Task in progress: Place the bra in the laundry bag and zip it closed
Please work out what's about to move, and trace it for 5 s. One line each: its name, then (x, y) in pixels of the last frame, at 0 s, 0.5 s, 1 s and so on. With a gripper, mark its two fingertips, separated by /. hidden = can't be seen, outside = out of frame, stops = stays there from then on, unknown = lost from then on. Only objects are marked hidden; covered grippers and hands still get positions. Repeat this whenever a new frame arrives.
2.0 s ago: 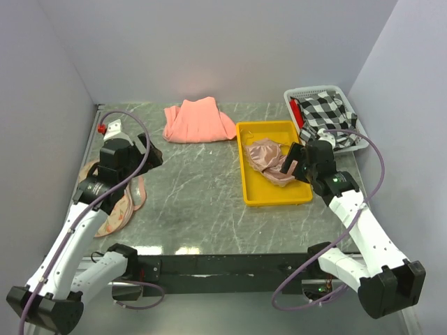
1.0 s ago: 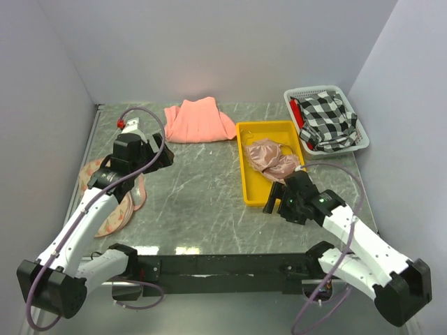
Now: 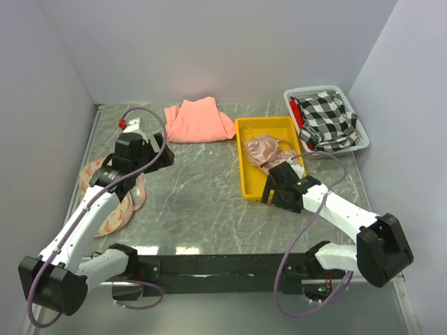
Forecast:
pink satin bra: (270, 156) (268, 148) (265, 138) stops
yellow plastic tray: (271, 158) (268, 149) (265, 140) (265, 135) stops
left gripper: (175, 156)/(157, 134) (174, 157)/(156, 135) (174, 157)/(156, 135) (173, 157)/(156, 135) (182, 147)/(165, 126) (196, 130)/(180, 109) (205, 120)/(190, 100) (187, 129)/(174, 109) (178, 130)/(161, 112) (179, 131)/(161, 115) (173, 130)/(161, 120)
right gripper: (263, 202)/(275, 204) (260, 190)/(272, 192) (258, 173)/(270, 176) (259, 165)/(271, 168) (258, 161)/(272, 165) (244, 160)/(261, 164) (235, 160)/(254, 164) (236, 162)/(256, 166) (237, 163)/(256, 166) (238, 164)/(257, 167) (240, 165)/(257, 168)

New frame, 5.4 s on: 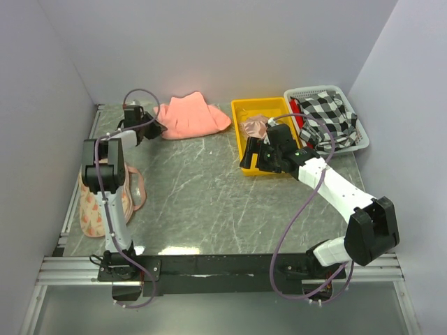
peach patterned mesh laundry bag: (109, 198) (109, 198) (109, 198) (109, 198) (109, 198) (109, 197) (111, 197) (117, 196) (152, 190) (186, 183) (200, 181)
left gripper: (167, 129)/(162, 125) (156, 123)/(141, 114) (144, 117)/(120, 103) (136, 151)/(115, 135) (137, 175)/(121, 159) (140, 179)/(126, 164) (138, 186)/(131, 177) (142, 186)/(139, 184) (175, 185)/(173, 182) (208, 183)/(206, 180) (221, 182)/(219, 178)
right gripper: (241, 166)/(258, 169) (239, 156)/(257, 160) (237, 147)/(257, 151) (212, 162)/(230, 164) (200, 173)/(218, 172) (203, 173)/(220, 172) (205, 174)/(225, 173) (209, 174)/(229, 172) (225, 170)/(245, 171) (241, 166)/(262, 169) (247, 164)/(268, 169)

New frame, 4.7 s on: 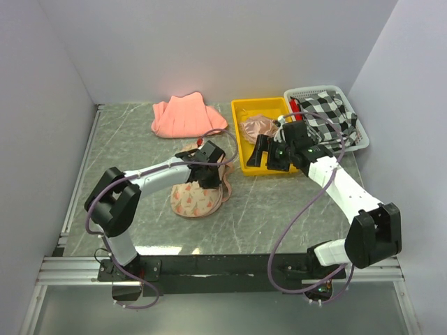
left gripper: (221, 183)/(220, 179) (220, 181)/(219, 177) (222, 182)/(221, 175) (223, 185)/(222, 177) (225, 187)/(224, 180) (226, 186)/(226, 180) (228, 186)/(226, 182) (227, 180)/(225, 176) (217, 174)/(216, 170) (195, 175)/(195, 171) (171, 176)/(173, 170)
right gripper: (247, 165)/(268, 168) (247, 164)/(267, 169) (246, 165)/(266, 170) (247, 167)/(266, 172) (247, 167)/(266, 172) (247, 167)/(266, 172) (247, 167)/(266, 172) (247, 167)/(266, 172) (241, 170)/(260, 174) (226, 172)/(244, 175) (211, 174)/(227, 176)

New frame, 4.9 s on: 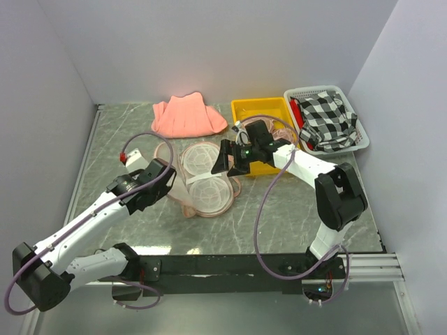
peach patterned mesh laundry bag: (197, 179) (190, 181) (186, 184) (185, 184) (185, 184) (185, 184) (186, 184) (183, 186) (181, 189) stops
left gripper: (175, 177)/(176, 172) (164, 171)/(156, 159) (159, 167)/(138, 145) (179, 168)/(162, 145) (185, 170)/(171, 149) (186, 172)/(172, 153) (186, 172)/(172, 154) (185, 173)/(172, 155) (181, 182)/(168, 164) (178, 189)/(165, 173) (177, 187)/(160, 169)
right gripper: (212, 173)/(228, 175) (210, 176)/(227, 178) (210, 178)/(228, 180) (211, 180)/(229, 182) (210, 177)/(228, 178) (208, 173)/(226, 173) (207, 176)/(226, 176) (207, 187)/(225, 186) (205, 195)/(223, 192) (204, 196)/(223, 193) (205, 189)/(224, 185)

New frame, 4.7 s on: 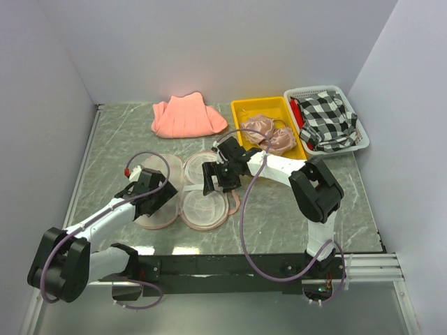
pink satin bra: (268, 135) (268, 135) (268, 135) (268, 135) (268, 135) (268, 135) (268, 135) (268, 135) (268, 132) (261, 124) (253, 118)
left gripper: (177, 191)/(163, 175) (176, 184)/(158, 163) (177, 169)/(157, 146) (180, 169)/(161, 145) (184, 168)/(165, 145) (184, 170)/(166, 146) stops
right gripper: (204, 195)/(223, 192) (206, 183)/(224, 178) (234, 140)/(251, 145) (246, 135)/(262, 141) (257, 130)/(273, 138) (259, 123)/(274, 131) (259, 129)/(272, 137) (261, 134)/(267, 137) (262, 125)/(266, 127) (266, 107)/(269, 109) (261, 101)/(264, 104)

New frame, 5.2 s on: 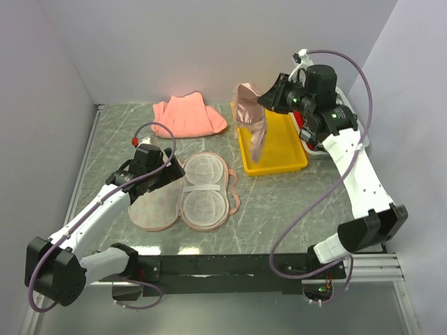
pink satin bra: (250, 117) (232, 156) (222, 184) (222, 184) (222, 184) (222, 184) (222, 184) (221, 181) (221, 176) (218, 173) (214, 171)
left gripper: (186, 172)/(168, 148) (185, 167)/(168, 142) (192, 156)/(176, 131) (211, 150)/(198, 124) (214, 156)/(204, 132) (211, 161)/(203, 142) (207, 163)/(203, 153) (202, 162)/(200, 157) (196, 157)/(194, 152) (195, 173)/(193, 169) (195, 192)/(193, 188)
right gripper: (257, 100)/(260, 103) (245, 133)/(259, 139) (238, 170)/(254, 174) (248, 191)/(261, 197) (248, 196)/(260, 203) (246, 197)/(256, 203) (247, 197)/(251, 201) (248, 192)/(251, 194) (249, 178)/(252, 180) (236, 162)/(239, 164) (220, 146)/(224, 147)

